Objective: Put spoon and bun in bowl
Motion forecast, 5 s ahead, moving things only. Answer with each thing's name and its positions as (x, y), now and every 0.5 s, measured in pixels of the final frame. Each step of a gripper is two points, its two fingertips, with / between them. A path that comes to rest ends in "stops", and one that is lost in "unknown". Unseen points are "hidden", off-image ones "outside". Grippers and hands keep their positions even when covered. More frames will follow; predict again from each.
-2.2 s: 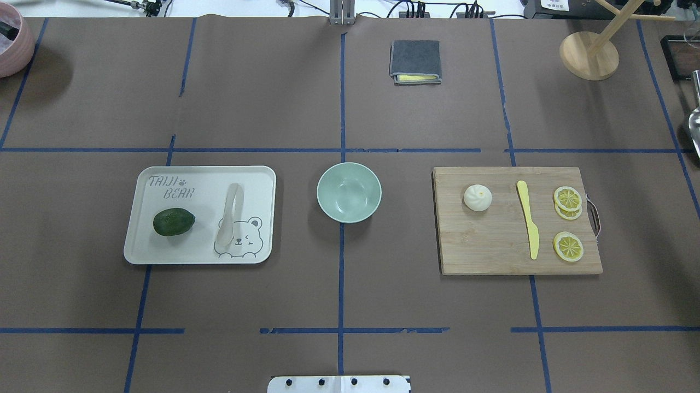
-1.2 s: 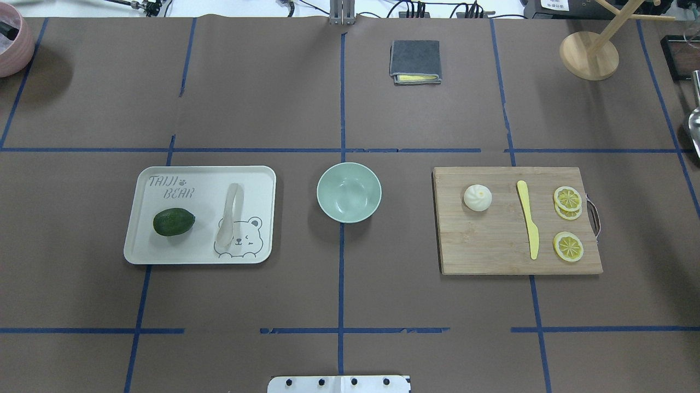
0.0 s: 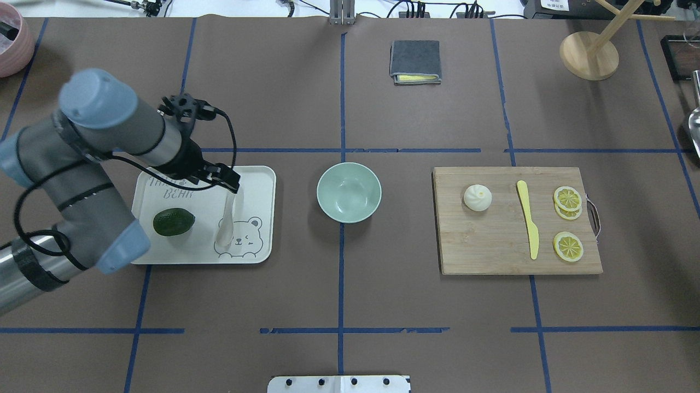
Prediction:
white soup spoon: (229, 217) (229, 217) (229, 217) (229, 217) (229, 217) (238, 210) (311, 195) (336, 188) (351, 182) stops
robot's left gripper: (196, 177)/(231, 185) (218, 198)/(254, 206) (213, 196)/(249, 205) (215, 197)/(245, 204) (224, 200)/(238, 203) (242, 195)/(248, 197) (309, 177)/(316, 178) (349, 163)/(357, 164) (347, 165)/(370, 170) (297, 157)/(335, 165) (225, 130)/(263, 145)
robot's right gripper: outside outside outside outside outside outside outside outside (690, 157)/outside (608, 165)/(642, 165) (497, 181)/(534, 186)

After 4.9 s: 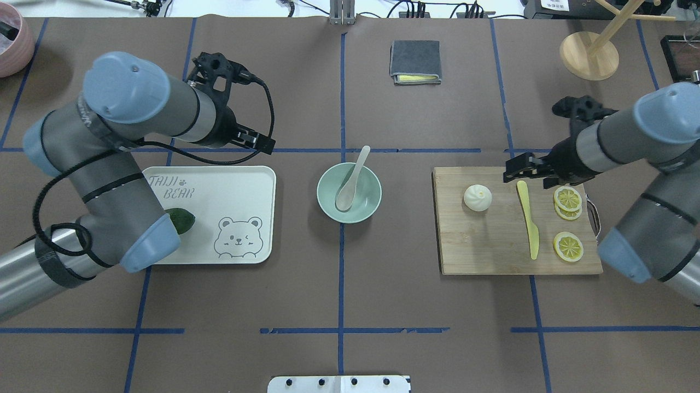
white steamed bun: (477, 198) (477, 198) (477, 198) (472, 196) (466, 194) (436, 189) (386, 193) (352, 198) (352, 203) stops
robot's left gripper: (232, 133)/(270, 147) (206, 127)/(244, 143) (205, 127)/(244, 144) (205, 128)/(243, 144) (205, 128)/(243, 144) (201, 127)/(240, 143) (190, 132)/(229, 148) (179, 138)/(218, 155) (141, 128)/(178, 149) (21, 108)/(55, 134) outside
robot's right gripper: (508, 178)/(545, 183) (467, 195)/(504, 200) (464, 198)/(501, 203) (466, 200)/(494, 204) (466, 199)/(472, 200) (387, 191)/(392, 191) (354, 193)/(358, 194) (344, 191)/(371, 197) (370, 182)/(411, 192) (485, 162)/(526, 168) (609, 161)/(648, 160)

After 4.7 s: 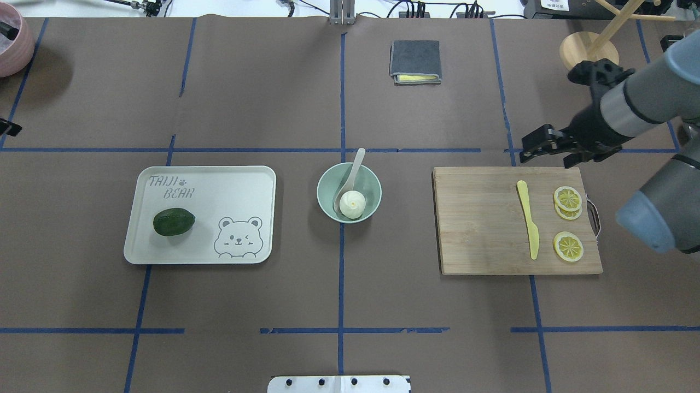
robot's left gripper: outside/(12, 130) outside outside outside outside outside outside outside outside outside outside
robot's right gripper: (524, 159)/(564, 164) (643, 164)/(682, 162) outside outside outside outside stops

